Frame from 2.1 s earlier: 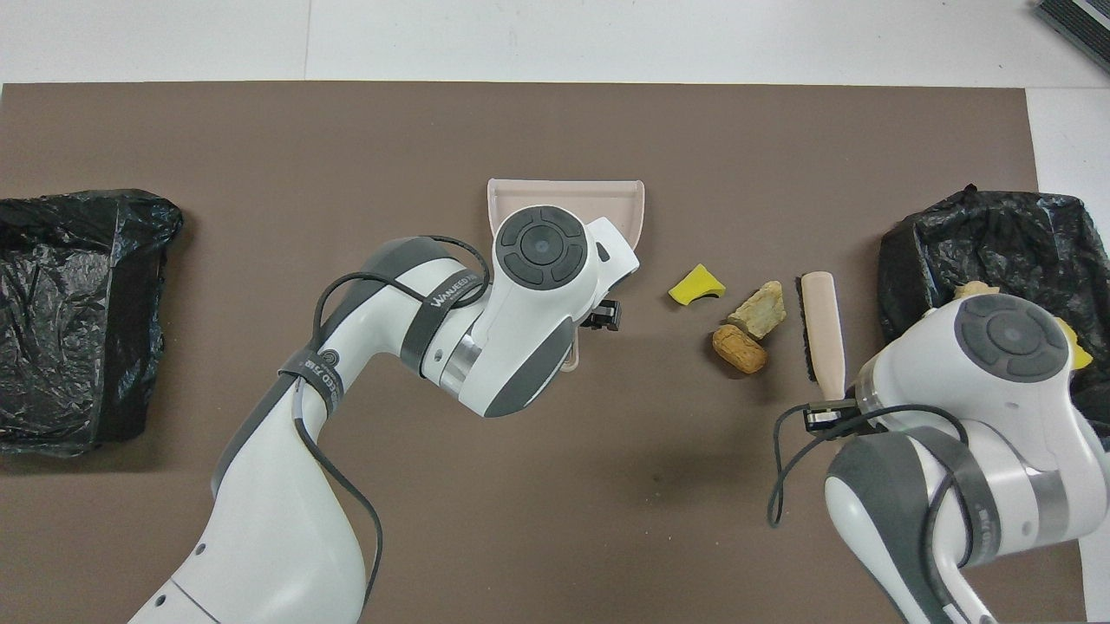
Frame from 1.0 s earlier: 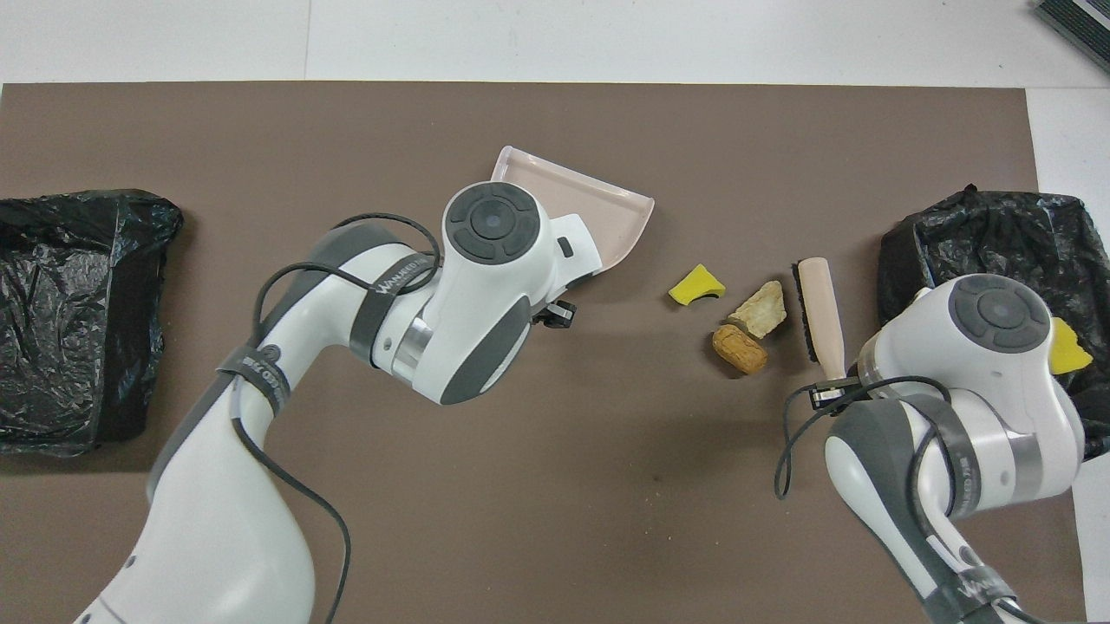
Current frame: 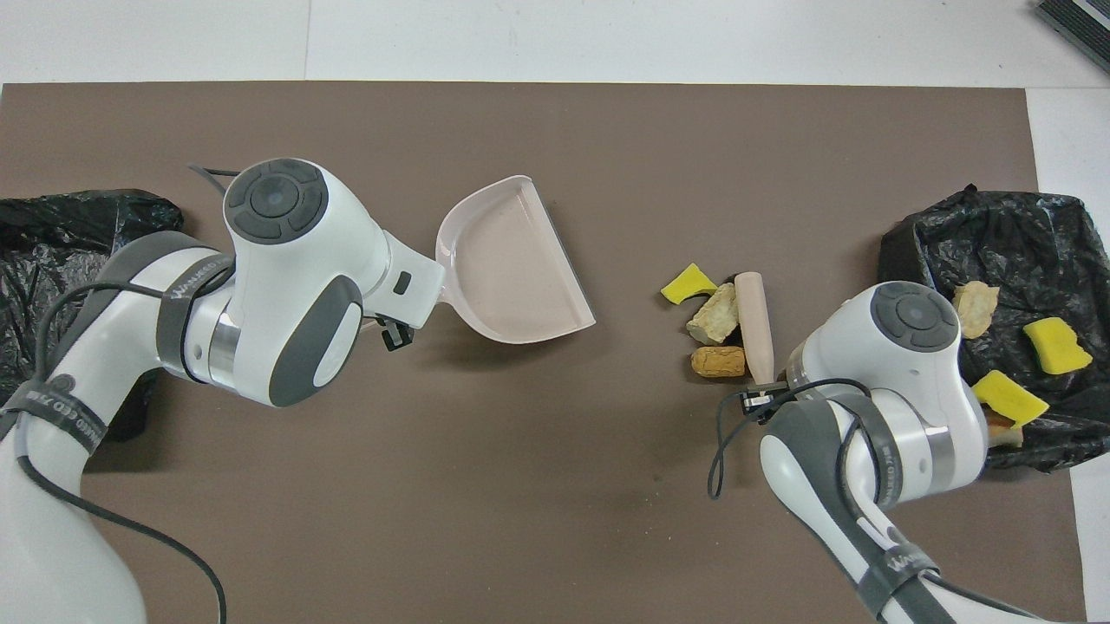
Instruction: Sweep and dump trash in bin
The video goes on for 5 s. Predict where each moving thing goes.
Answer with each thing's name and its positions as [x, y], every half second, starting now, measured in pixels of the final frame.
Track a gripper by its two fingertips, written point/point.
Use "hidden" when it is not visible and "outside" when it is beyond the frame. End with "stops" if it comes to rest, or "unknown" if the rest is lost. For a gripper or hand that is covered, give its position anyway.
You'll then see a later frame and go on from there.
pale pink dustpan: [498, 267] [497, 321] [496, 346] [490, 349] [487, 346] [485, 342] [484, 340] [483, 337] [476, 328] [439, 288] [334, 253]
beige hand brush: [760, 367] [711, 374] [645, 378] [569, 376] [577, 363] [618, 348] [624, 336] [561, 363] [583, 360] [592, 376] [560, 435]
yellow and green sponge piece: [687, 283] [649, 276] [615, 264] [590, 260] [585, 264] [578, 264] [565, 266] [515, 272] [489, 270] [444, 227] [328, 188]
pale bread chunk: [715, 314] [666, 319] [603, 321] [534, 317] [503, 316] [503, 315] [500, 315] [478, 329] [465, 319] [429, 281] [323, 248]
golden brown nugget: [720, 361] [672, 373] [609, 381] [545, 384] [534, 394] [535, 394] [534, 392] [532, 389] [525, 372] [497, 325] [398, 280]
robot's left gripper: [402, 317]/[394, 297] [406, 360]/[401, 339] [404, 385]/[399, 364] [401, 391]/[396, 370] [401, 392]/[396, 370] [401, 391]/[394, 370] [401, 391]/[394, 370] [401, 390]/[393, 370] [394, 386]/[385, 366] [375, 366]/[363, 348] [254, 327]/[238, 311]
robot's right gripper: [780, 413]/[763, 414] [732, 419]/[715, 421] [663, 424]/[646, 425] [568, 427]/[551, 426] [564, 421]/[547, 418] [677, 391]/[658, 394] [645, 376]/[629, 381] [592, 399]/[577, 410] [630, 408]/[614, 418] [649, 422]/[630, 426] [575, 485]/[556, 486]

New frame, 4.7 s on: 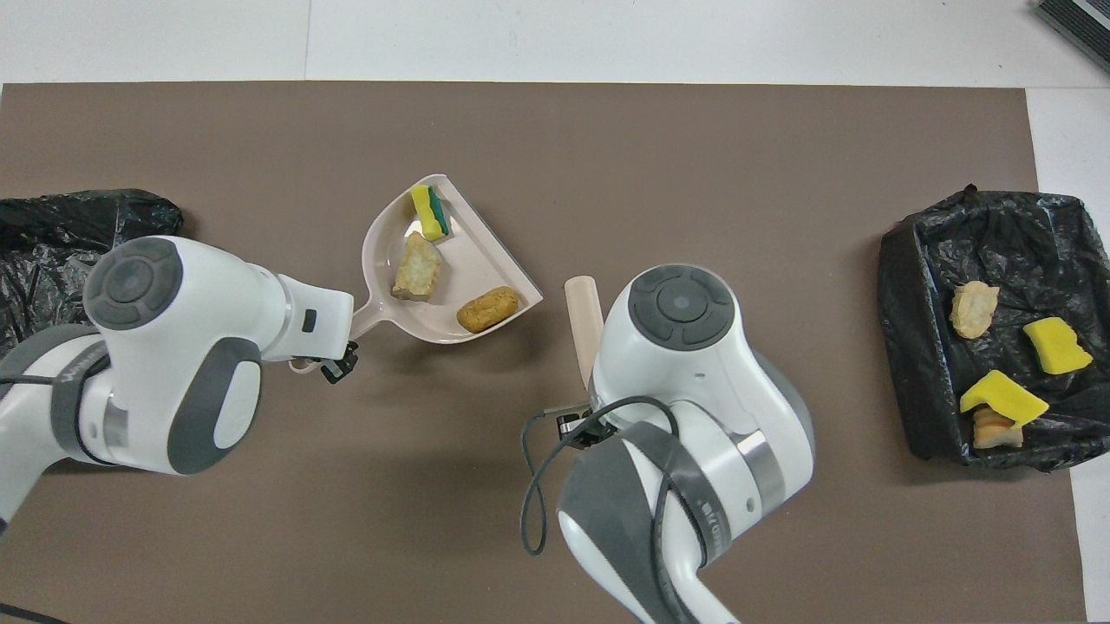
pale pink dustpan: [427, 274] [284, 241] [122, 258] [16, 286] [2, 313] [2, 340] [0, 355] hidden [57, 199] [220, 172] [405, 186]
beige hand brush: [595, 381] [542, 464] [512, 519] stops
yellow and green sponge piece: [428, 211] [274, 175] [122, 194] [16, 233] [0, 265] [7, 275] [17, 261] [16, 258] hidden [14, 255] hidden
pale bread chunk: [416, 267] [272, 238] [115, 258] hidden hidden hidden [38, 317] [22, 317] [21, 317] [21, 317] hidden
golden brown nugget: [487, 309] [350, 264] [190, 287] [58, 321] [24, 353] [28, 370] [47, 368] [47, 366] [47, 366] [47, 366] hidden
robot's left gripper: [349, 346]/[336, 328] [205, 327]/[189, 311] [24, 353]/[8, 336] outside outside outside outside outside outside [196, 276]/[168, 265] [412, 293]/[387, 289]
robot's right gripper: [622, 437]/[602, 441] [556, 515]/[537, 517] [526, 580]/[507, 581] [539, 581]/[491, 582] [583, 520]/[510, 524] [675, 417]/[597, 433] [834, 322]/[756, 349] [973, 277]/[886, 303] [1052, 263]/[957, 278] [1092, 271]/[994, 277] [1100, 287]/[1001, 288]

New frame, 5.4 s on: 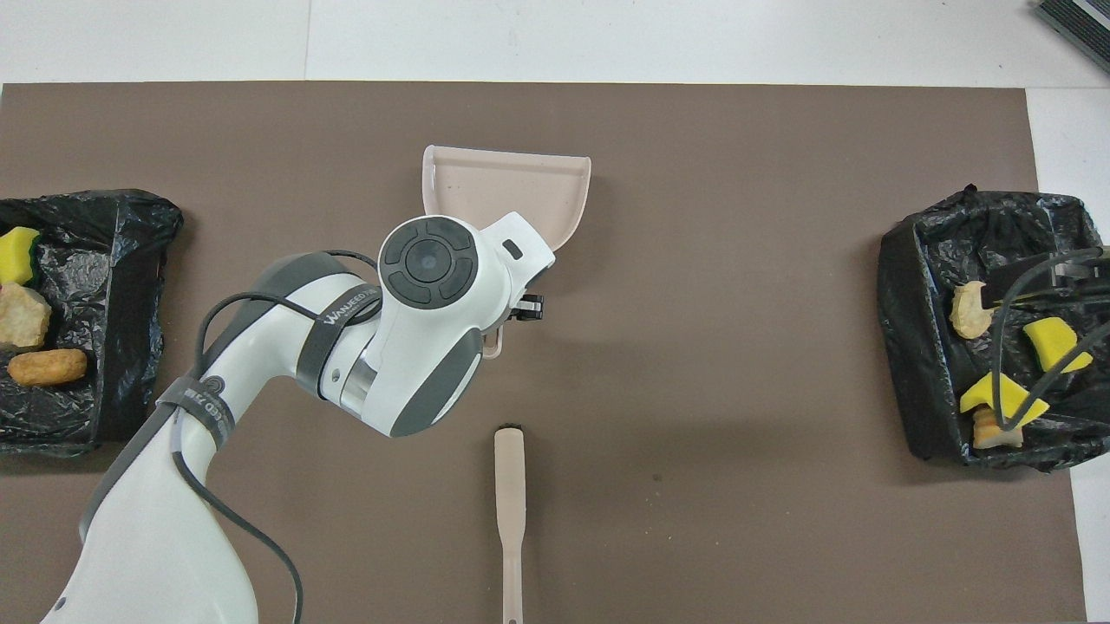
pale pink dustpan: [503, 222] [529, 251] stops
robot's left gripper: [505, 310]/[483, 308] [530, 339]/[509, 337] [535, 336]/[508, 335] [514, 304]/[447, 309] [393, 288]/[321, 297] [270, 297]/[191, 297] [212, 309]/[124, 311] [102, 350]/outside [109, 348]/[6, 351] [103, 357]/outside [92, 356]/outside

